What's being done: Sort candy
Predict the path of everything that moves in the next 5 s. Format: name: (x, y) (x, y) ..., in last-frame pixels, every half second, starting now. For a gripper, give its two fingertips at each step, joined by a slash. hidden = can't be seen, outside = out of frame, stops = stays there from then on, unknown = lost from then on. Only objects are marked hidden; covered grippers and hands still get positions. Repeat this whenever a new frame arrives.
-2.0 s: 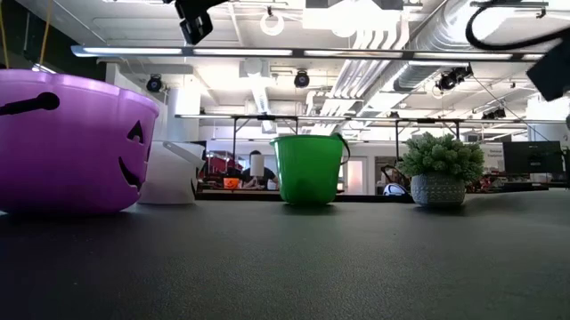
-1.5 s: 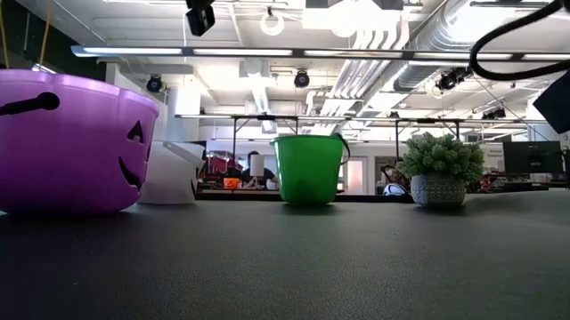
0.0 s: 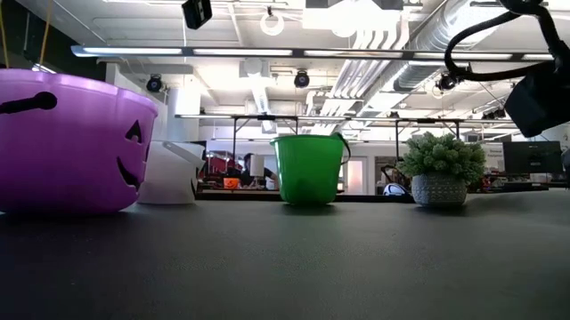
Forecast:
white and green wrapped candy: hidden hidden hidden hidden hidden hidden (291, 54) (354, 206) stops
right gripper: outside outside outside outside outside outside outside outside (361, 103)/(376, 112) (365, 168)/(381, 177) (349, 198)/(372, 208)

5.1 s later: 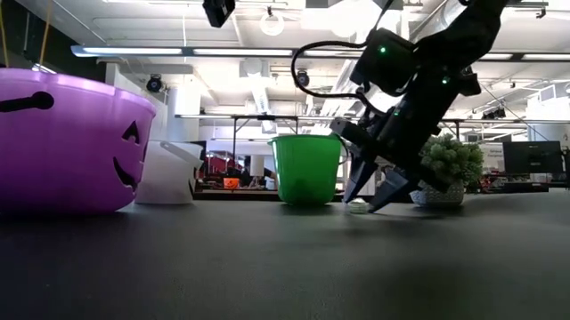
white and green wrapped candy: (358, 206) (360, 200) (362, 175) hidden hidden hidden hidden hidden hidden hidden hidden
right gripper: (345, 203)/(370, 212) (353, 201)/(364, 205) (350, 142)/(356, 143) (331, 8)/(335, 12) outside outside outside outside outside (324, 0)/(328, 0) (338, 47)/(346, 72)

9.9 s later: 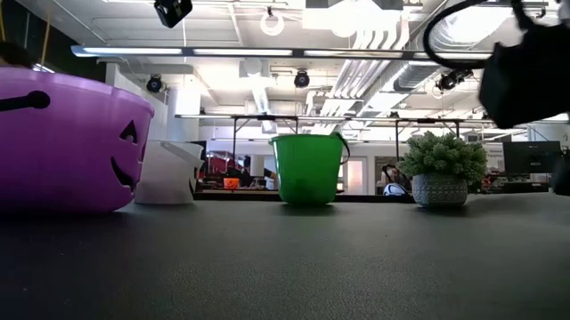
red candy packet: hidden (362, 161) (273, 3) hidden hidden hidden (265, 9) (203, 60) (167, 107) (160, 153) (160, 153)
left gripper: outside outside outside outside outside outside (270, 12)/(272, 7) (208, 68)/(212, 64) (166, 114)/(170, 111) (175, 131)/(183, 127) (198, 103)/(204, 94)
right gripper: outside (366, 152)/(371, 156) (283, 0)/(286, 0) outside outside outside (292, 0)/(290, 18) (289, 21)/(302, 34) (301, 48)/(317, 59) (323, 87)/(340, 98) outside

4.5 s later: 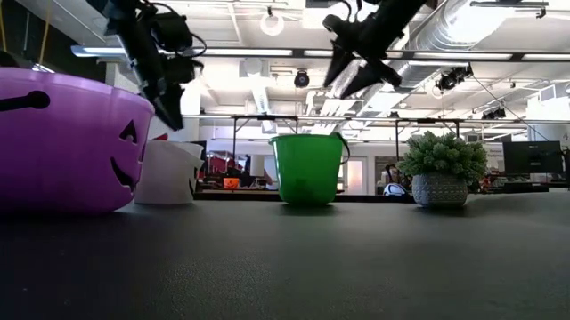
small pink wrapped candy: hidden hidden hidden hidden hidden hidden hidden (388, 93) (333, 22) (326, 12) (322, 18)
left gripper: (175, 131)/(183, 127) (198, 103)/(204, 94) (222, 76)/(226, 62) (240, 44)/(244, 25) (247, 32)/(251, 12) (252, 31)/(256, 12) (260, 28)/(264, 11) (275, 4)/(275, 0) (285, 7)/(286, 1) (307, 14)/(310, 1) (318, 11)/(316, 0)
right gripper: (323, 87)/(340, 98) outside outside outside outside outside outside (385, 94)/(389, 97) (330, 18)/(332, 23) (322, 8)/(324, 13) (318, 13)/(320, 19)

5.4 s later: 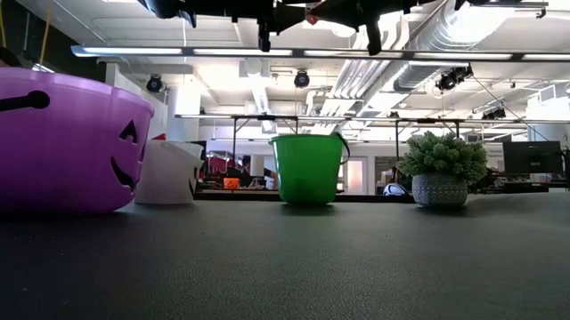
small pink wrapped candy: (312, 13) (310, 8) (310, 10) (311, 12) (310, 10) (310, 9) (310, 8) (310, 8) (312, 6) (306, 17) (301, 26)
left gripper: (313, 13)/(319, 0) (312, 11)/(316, 0) (311, 14)/(315, 0) (313, 16)/(317, 1) (316, 15)/(318, 4) (319, 13)/(319, 6) (319, 12)/(319, 7) (319, 12)/(319, 7) (321, 12)/(321, 7) (312, 24)/(313, 19) (305, 34)/(306, 28)
right gripper: (308, 11)/(311, 15) (307, 4)/(309, 9) (306, 6)/(308, 10) (306, 7)/(308, 12) (305, 6)/(306, 10) (304, 4)/(305, 9) (304, 4)/(305, 8) (304, 4)/(305, 8) (311, 0)/(310, 10) (323, 11)/(327, 23) (332, 20)/(340, 34)

